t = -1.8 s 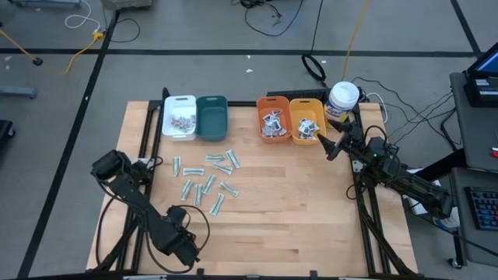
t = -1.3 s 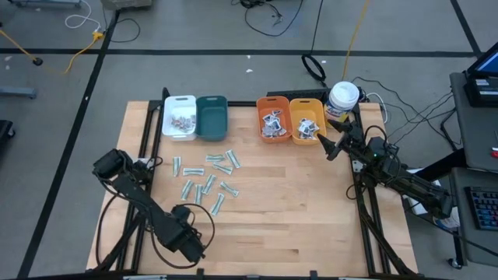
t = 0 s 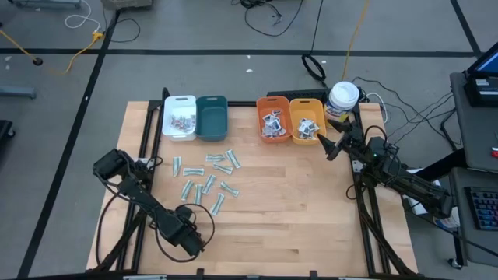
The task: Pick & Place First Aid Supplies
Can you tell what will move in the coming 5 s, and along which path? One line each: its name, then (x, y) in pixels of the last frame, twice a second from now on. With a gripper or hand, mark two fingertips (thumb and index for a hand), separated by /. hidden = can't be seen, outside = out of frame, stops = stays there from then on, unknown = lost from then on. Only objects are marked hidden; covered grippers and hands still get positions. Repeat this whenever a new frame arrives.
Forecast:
robot's left gripper: (177, 235)/(177, 235) (174, 232)/(174, 232) (171, 224)/(171, 224) (174, 185)/(174, 185) (177, 138)/(177, 138) (183, 116)/(183, 116) (182, 118)/(188, 119) (175, 125)/(189, 126) (168, 147)/(181, 147) (165, 165)/(178, 167) (167, 169)/(179, 171)

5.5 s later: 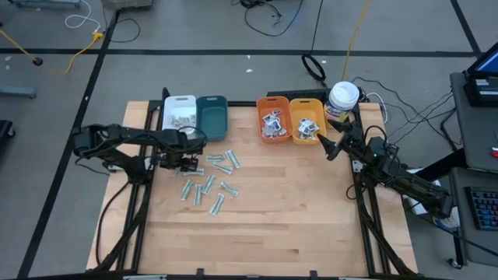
white and green sachet: (177, 166) (177, 166) hidden hidden hidden hidden (211, 121) stops
human hand: outside outside outside outside outside (149, 278)/(155, 261) (148, 278)/(153, 264) (146, 278)/(147, 270) outside outside outside
robot's left gripper: (170, 170)/(180, 171) (172, 173)/(174, 173) (178, 172)/(178, 172) (182, 160)/(182, 160) (196, 127)/(197, 127) (209, 122)/(209, 122) (208, 124)/(213, 125) (212, 118)/(213, 127) (204, 142)/(202, 152) (196, 158)/(194, 169) (196, 167)/(194, 178)

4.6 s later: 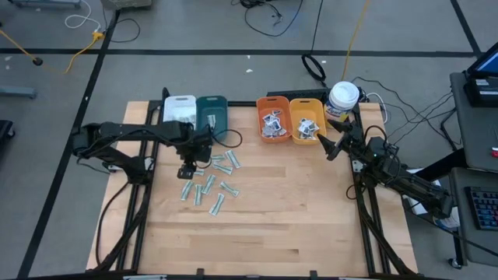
white and green sachet: (193, 171) (193, 171) (193, 171) (194, 167) hidden hidden hidden (211, 121) (216, 129) stops
robot's left gripper: (198, 161)/(195, 171) (195, 168)/(193, 178) (195, 169)/(194, 174) (195, 171)/(195, 172) (199, 161)/(199, 161) (201, 143)/(201, 143) (206, 115)/(206, 115) (210, 122)/(210, 122) (208, 124)/(214, 125) (203, 117)/(215, 118) (196, 146)/(208, 148)

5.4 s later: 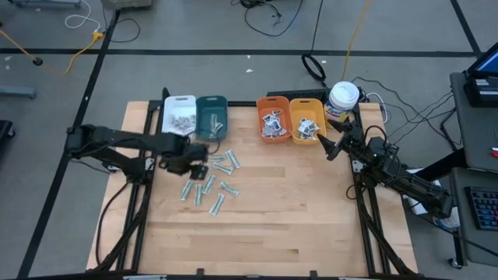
white and green sachet: (187, 190) (187, 190) (187, 190) hidden (183, 187) hidden hidden hidden (214, 122) (215, 123) hidden
robot's left gripper: (183, 174)/(195, 177) (182, 189)/(194, 193) (182, 193)/(193, 197) (184, 193)/(186, 194) (183, 192)/(183, 192) (181, 182)/(181, 182) (188, 158)/(188, 158) (203, 121)/(203, 121) (207, 121)/(207, 121) (210, 122)/(211, 123) (206, 120)/(215, 122)

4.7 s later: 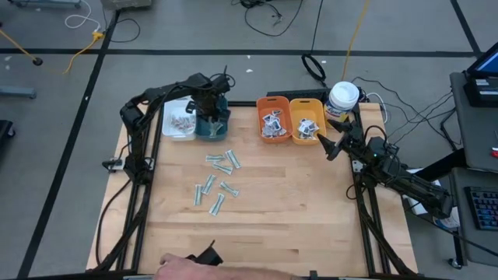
robot's left gripper: (208, 122)/(213, 123) (203, 119)/(214, 121) (198, 145)/(209, 146) (189, 175)/(201, 177) (188, 192)/(200, 194) (189, 196)/(201, 198) (194, 198)/(201, 200) (193, 196)/(193, 196) (188, 184)/(189, 184) (199, 145)/(199, 145) (202, 122)/(202, 122)

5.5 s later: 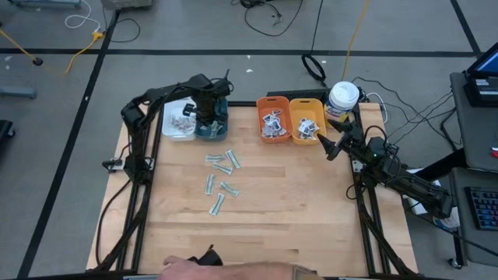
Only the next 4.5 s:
robot's left gripper: (206, 126)/(206, 127) (203, 124)/(213, 126) (202, 123)/(215, 125) (209, 145)/(220, 149) (206, 174)/(218, 179) (203, 189)/(215, 193) (203, 187)/(215, 191) (208, 189)/(209, 189) (209, 182)/(209, 182) (203, 168)/(203, 168)

